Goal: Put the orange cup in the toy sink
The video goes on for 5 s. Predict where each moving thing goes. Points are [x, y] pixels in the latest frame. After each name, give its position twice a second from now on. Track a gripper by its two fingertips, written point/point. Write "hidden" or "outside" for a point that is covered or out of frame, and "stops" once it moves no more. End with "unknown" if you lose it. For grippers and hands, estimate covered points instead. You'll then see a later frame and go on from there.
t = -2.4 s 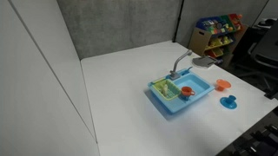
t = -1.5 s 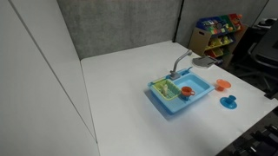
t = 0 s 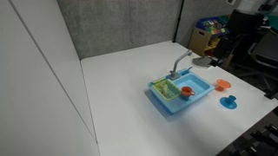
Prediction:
gripper: [225, 58]/[214, 65] [219, 65]/[206, 72] [217, 68]/[204, 75] [216, 74]/[203, 81] [209, 77]/[196, 83] [200, 79]/[188, 85] [196, 82]/[184, 88] [194, 85]/[183, 91] [193, 87]/[182, 92] [192, 87]/[181, 93] [189, 89]/[182, 92]

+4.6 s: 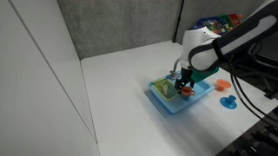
orange cup with handle: [187, 92] [187, 92] [187, 88] [190, 80] [195, 78] [200, 76] [203, 75] [201, 77] [199, 79] [196, 82] [195, 85]
gripper: [192, 87]/[180, 93] [189, 88]/[182, 92] [189, 84]/[182, 88] [192, 77]/[184, 81] [200, 72]/[192, 75] [208, 71]/[200, 73] [205, 73]/[197, 74] [204, 74]/[196, 75] [202, 78]/[193, 78] [199, 80]/[191, 81] [198, 83]/[191, 84]

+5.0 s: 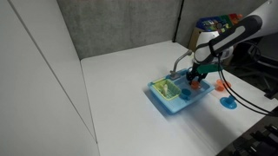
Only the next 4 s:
gripper: [198, 83]/[191, 84] [197, 86]/[189, 86] [198, 85]/[187, 85] [198, 80]/[186, 80] [205, 73]/[192, 75] [222, 68]/[209, 72] [241, 59]/[225, 64] [258, 45]/[242, 51] outside/[272, 36]

